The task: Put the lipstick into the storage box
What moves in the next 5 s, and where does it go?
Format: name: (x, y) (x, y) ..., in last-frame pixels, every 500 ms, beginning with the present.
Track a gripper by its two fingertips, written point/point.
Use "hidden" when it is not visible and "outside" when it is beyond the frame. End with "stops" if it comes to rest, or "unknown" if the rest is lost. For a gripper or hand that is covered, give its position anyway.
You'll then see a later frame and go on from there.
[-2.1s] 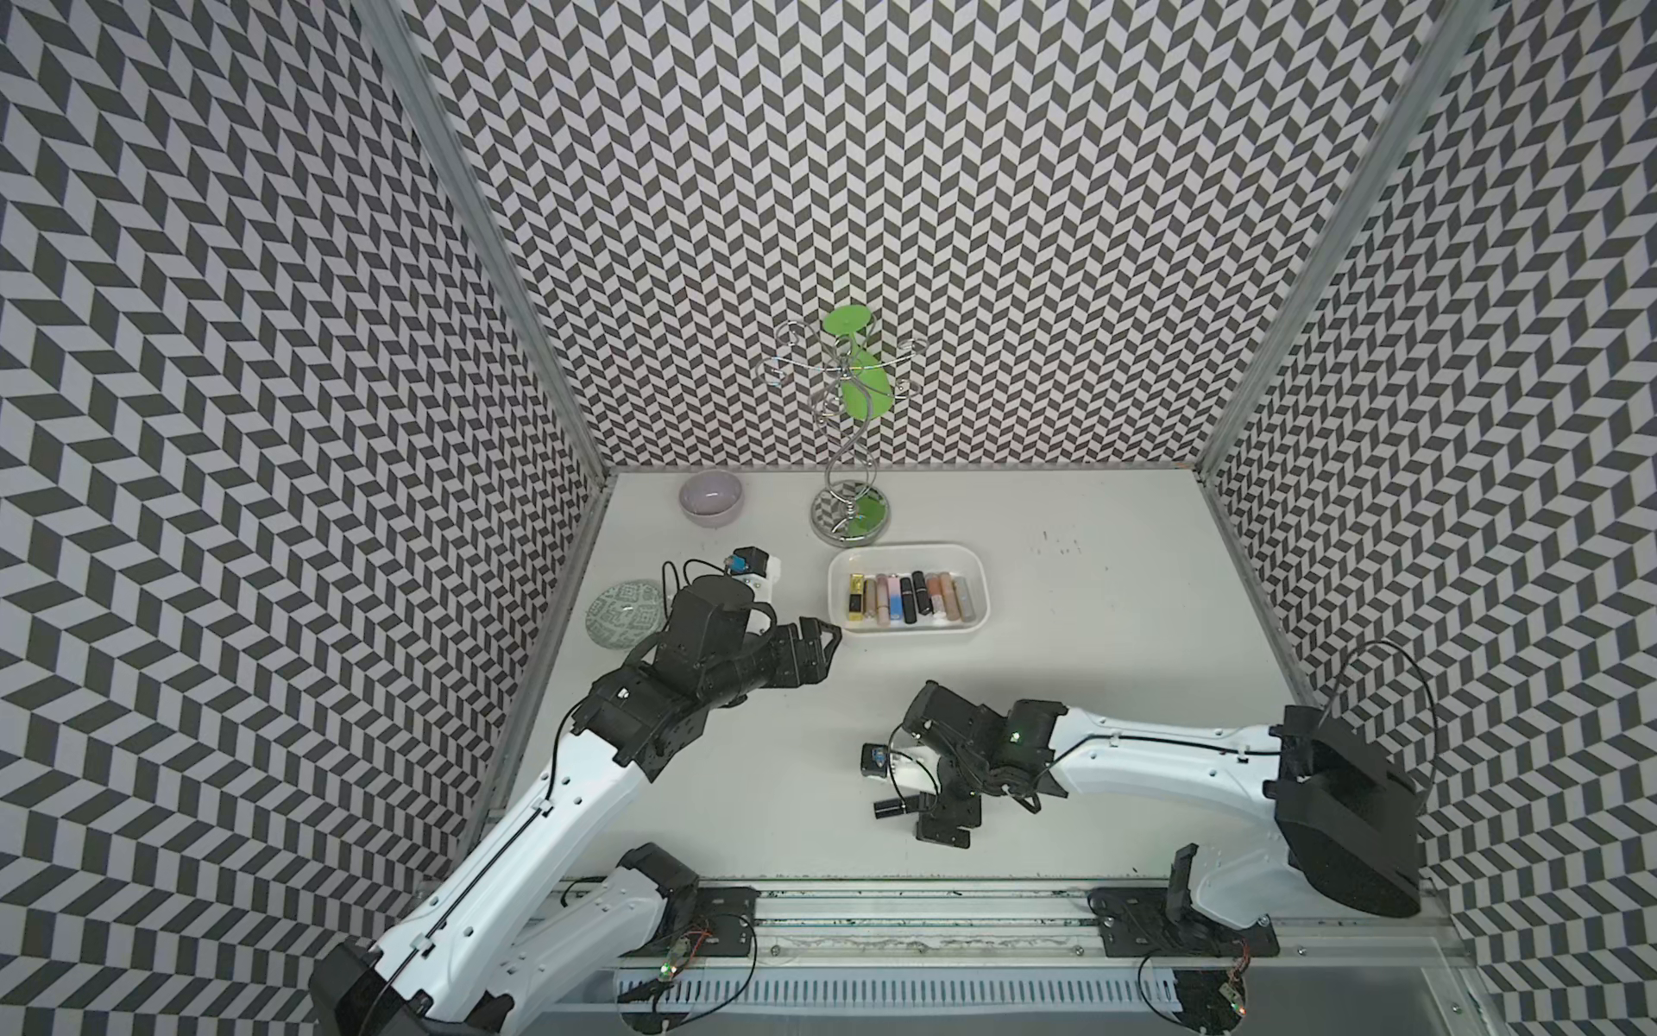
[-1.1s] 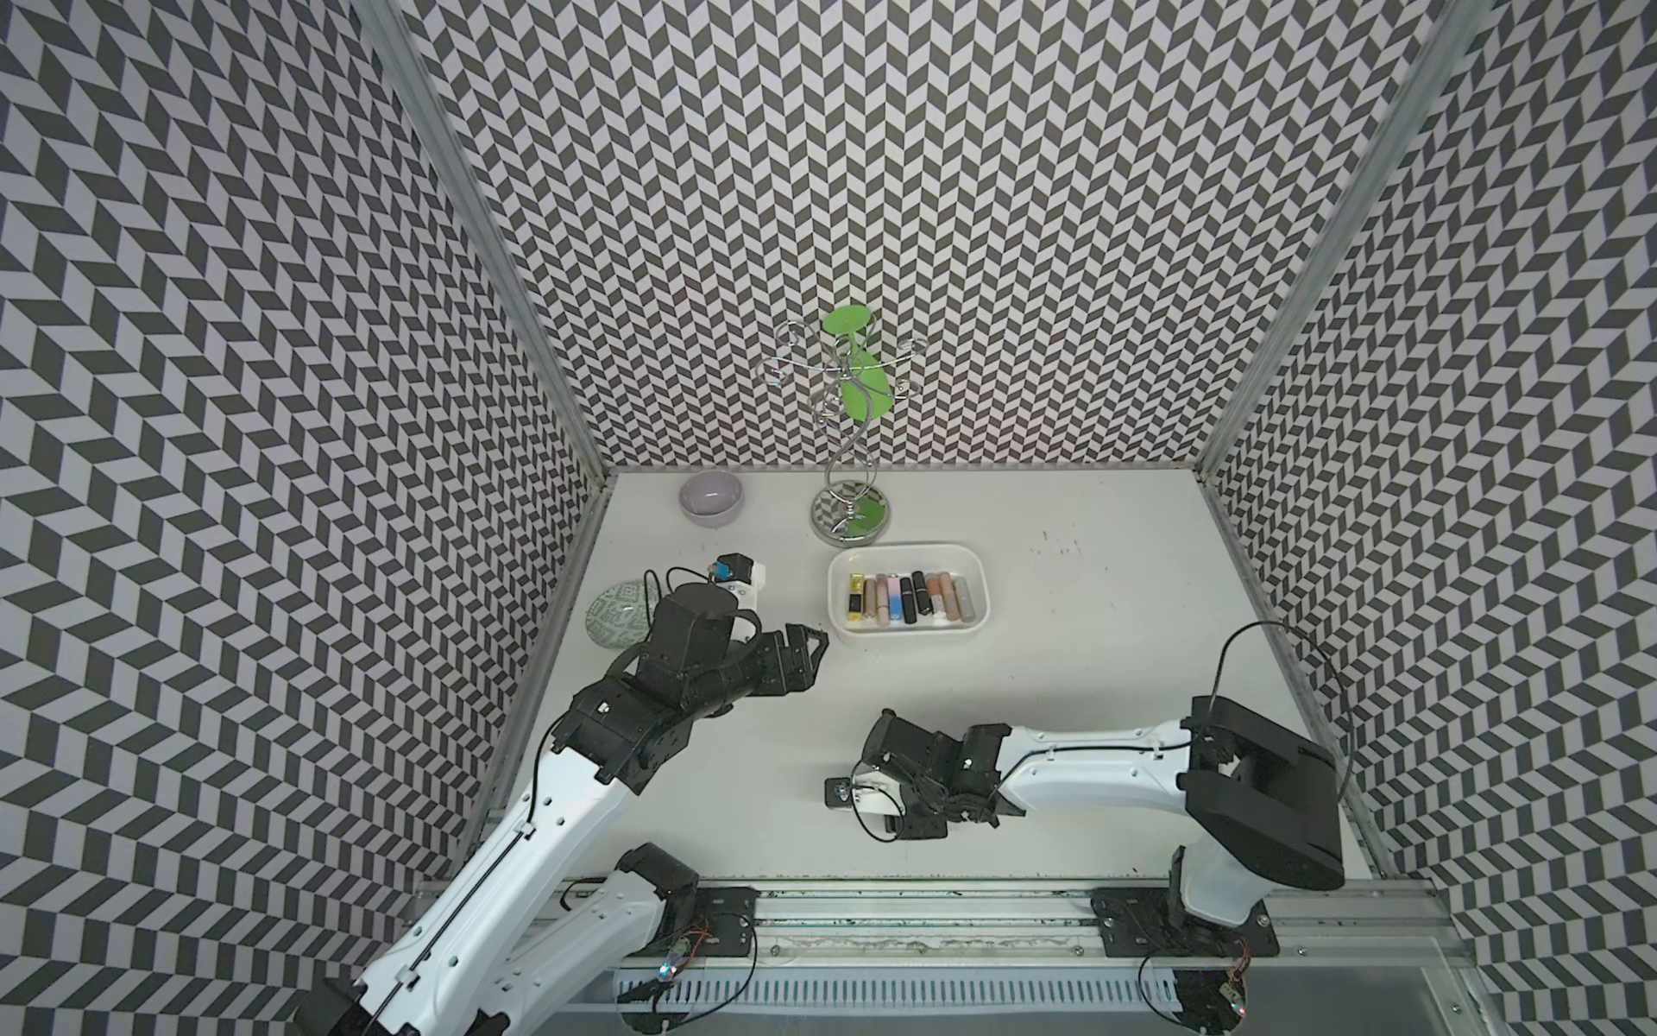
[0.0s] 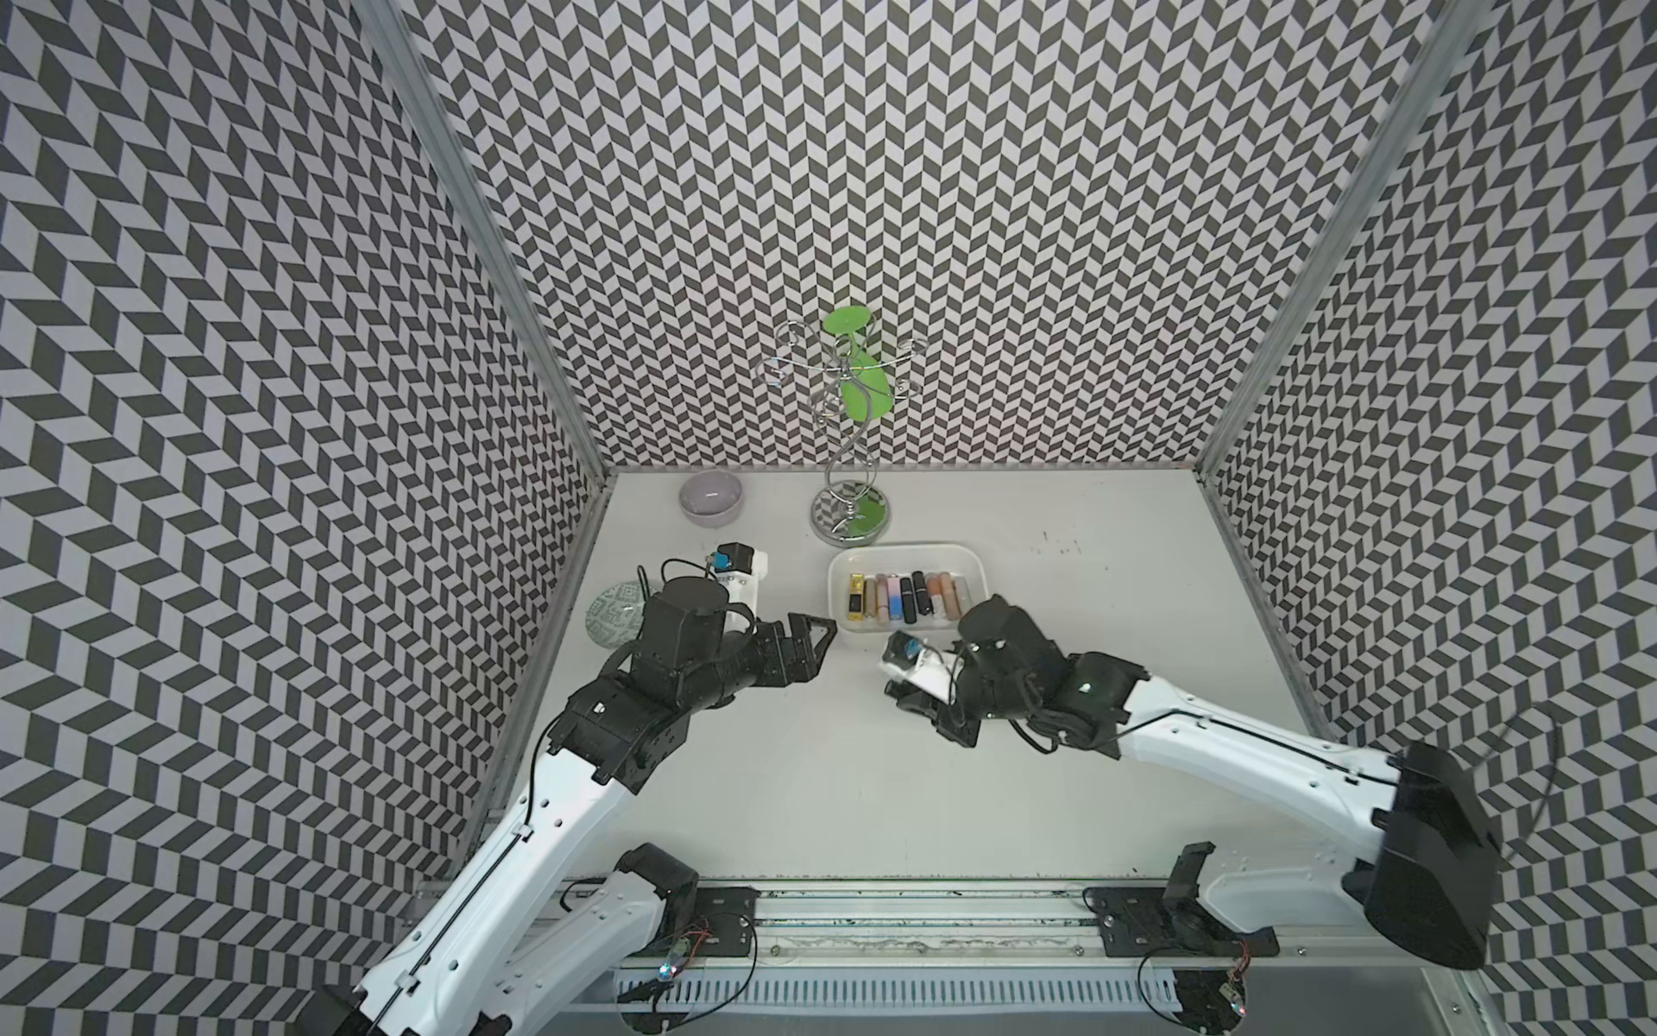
black lipstick: (922, 707) (950, 642) (962, 625) (970, 603) (973, 597) (973, 596) (973, 596) (978, 596) (961, 573) (935, 576) (911, 602)
robot's left gripper: (782, 629)/(834, 626) (848, 585)/(882, 590) (897, 603)/(923, 615) (924, 604)/(947, 624) (947, 604)/(966, 626) (968, 604)/(985, 623) (979, 602)/(988, 614) (986, 606)/(991, 613) (982, 602)/(988, 607) (924, 562)/(935, 563) (915, 597)/(926, 596)
robot's right gripper: (899, 707)/(904, 691) (941, 636)/(946, 623) (956, 610)/(957, 601) (968, 586)/(965, 583) (973, 581)/(969, 578) (971, 580)/(967, 577) (971, 581)/(967, 578) (974, 585)/(968, 581) (996, 584)/(983, 570) (999, 571)/(1039, 556) (1002, 600)/(1050, 580)

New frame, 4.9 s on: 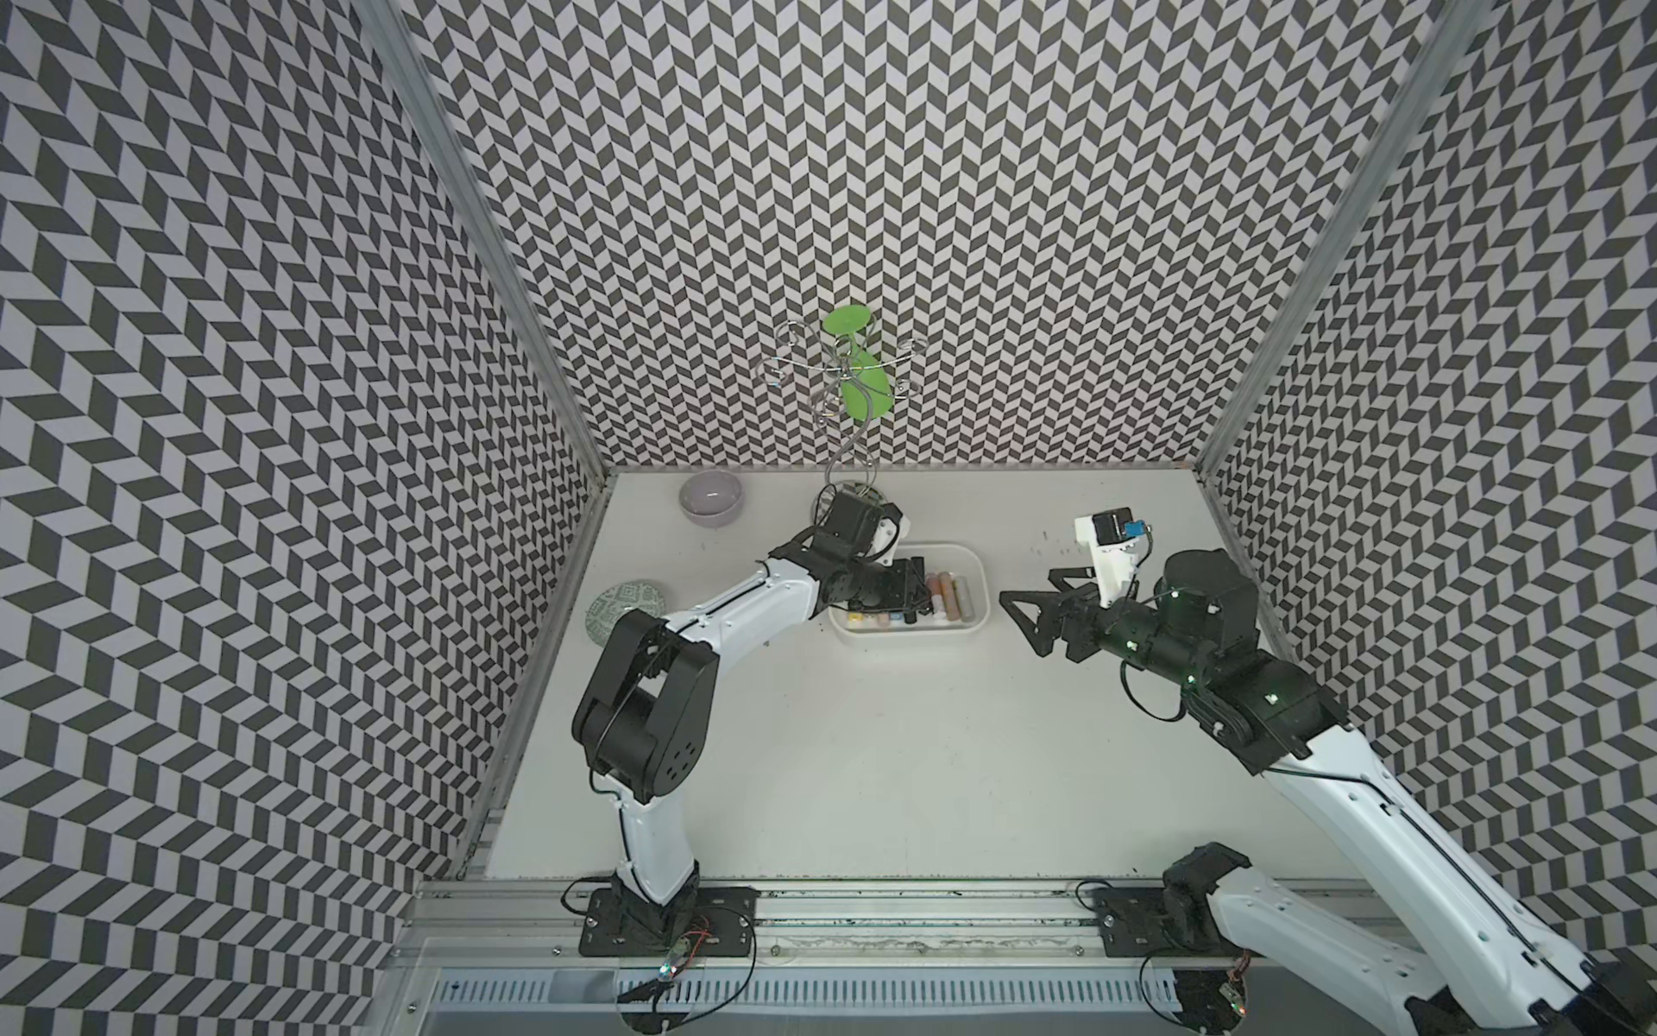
robot's left gripper: (917, 595)/(929, 594) (914, 596)/(925, 595) (908, 609)/(926, 606) (904, 600)/(927, 596) (924, 583)/(945, 577) (916, 619)/(937, 615) (912, 612)/(934, 609) (937, 586)/(955, 580) (938, 604)/(957, 598) (929, 614)/(948, 609) (939, 577)/(958, 571)

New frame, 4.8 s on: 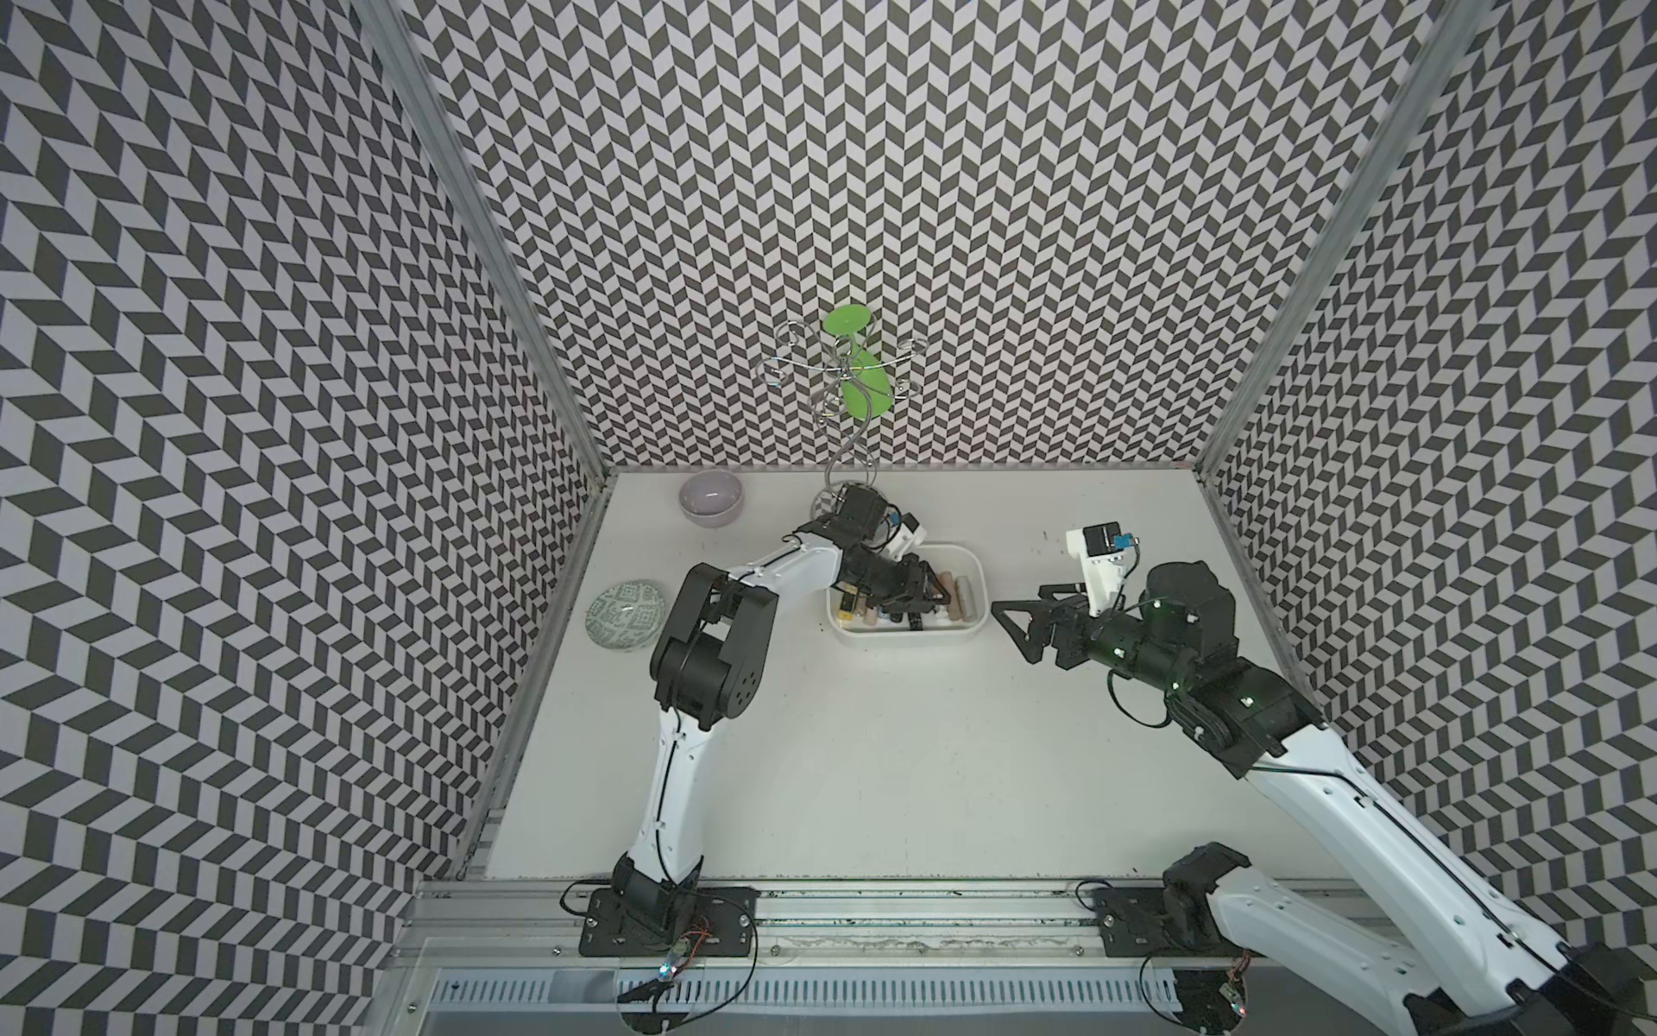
robot's left gripper: (933, 605)/(952, 599) (905, 553)/(930, 550) (774, 577)/(837, 581) (686, 631)/(755, 620) (684, 623)/(756, 617) (670, 617)/(739, 607) (675, 595)/(741, 588) stops
robot's right gripper: (994, 606)/(1039, 592) (1002, 578)/(1054, 561) (1024, 565)/(1081, 557) (1068, 587)/(1130, 590) (1102, 583)/(1166, 593) (1095, 594)/(1159, 597) (1090, 589)/(1155, 589) stops

